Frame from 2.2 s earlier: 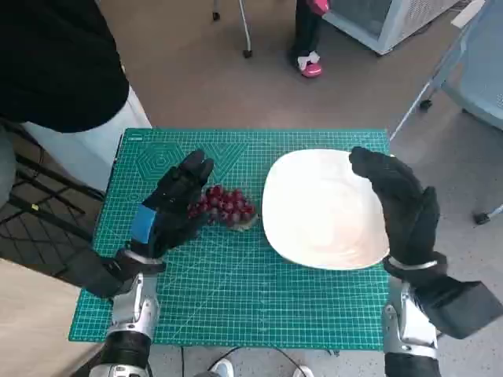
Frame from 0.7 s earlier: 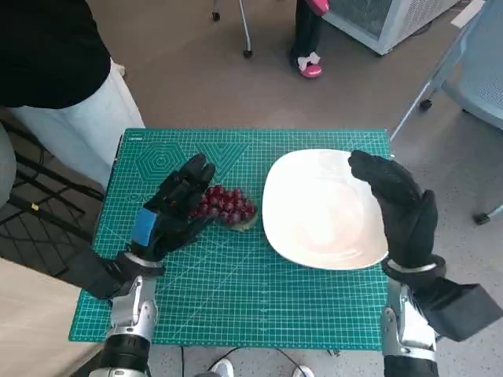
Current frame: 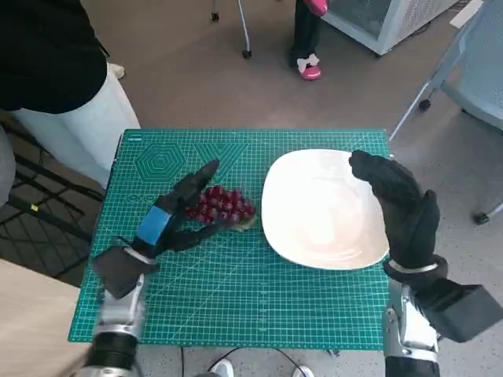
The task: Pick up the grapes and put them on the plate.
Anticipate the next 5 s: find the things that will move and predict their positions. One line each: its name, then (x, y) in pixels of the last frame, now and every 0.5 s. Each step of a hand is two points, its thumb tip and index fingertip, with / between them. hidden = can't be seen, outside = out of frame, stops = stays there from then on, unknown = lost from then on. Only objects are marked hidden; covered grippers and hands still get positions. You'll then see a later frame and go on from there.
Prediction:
left black-gloved robot hand: (224, 225)/(218, 161) (221, 235)/(228, 162) (222, 233)/(241, 166) (224, 232)/(245, 170) (225, 230)/(241, 175) (222, 228)/(237, 180) (222, 226)/(237, 181) (222, 225)/(237, 181) (222, 219)/(237, 180) stops

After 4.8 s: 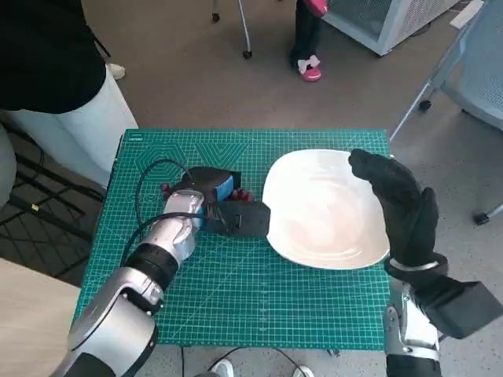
bunch of red grapes: (214, 201) (214, 200) (219, 172) (217, 148) (221, 154) (256, 163) (307, 166) (321, 177) (325, 183) (325, 194) (331, 221)
left black-gloved robot hand: (222, 216)/(238, 181) (222, 214)/(237, 180) (228, 190)/(243, 153) (226, 173)/(246, 128) (229, 178)/(249, 132) (265, 186)/(282, 141) (313, 189)/(336, 146) (324, 198)/(347, 156) (328, 202)/(352, 160) (327, 205)/(351, 159) (323, 202)/(346, 151)
right black-gloved robot hand: (428, 189)/(354, 152) (428, 188)/(354, 151) (428, 186)/(354, 149) (427, 184)/(353, 147) (426, 180)/(352, 144) (432, 180)/(357, 142) (451, 186)/(374, 144) (466, 193)/(389, 145) (470, 197)/(393, 147) (465, 197)/(390, 148) (460, 195)/(386, 148)

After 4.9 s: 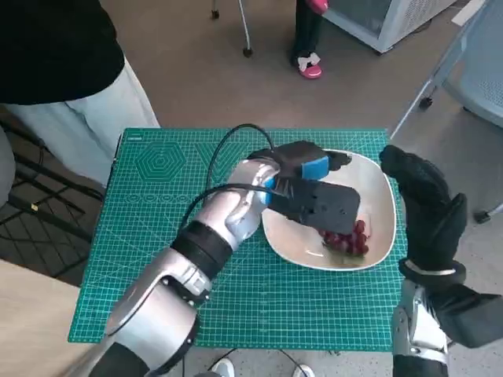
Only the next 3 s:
left black-gloved robot hand: (326, 207)/(351, 159) (310, 183)/(330, 120) (264, 186)/(280, 130) (219, 190)/(230, 140) (201, 195)/(211, 146) (202, 201)/(214, 151) (203, 206)/(216, 154)
right black-gloved robot hand: (461, 195)/(387, 148) (456, 194)/(382, 147) (448, 193)/(375, 147) (439, 192)/(368, 148) (433, 193)/(362, 149) (429, 195)/(356, 152) (425, 196)/(352, 155)

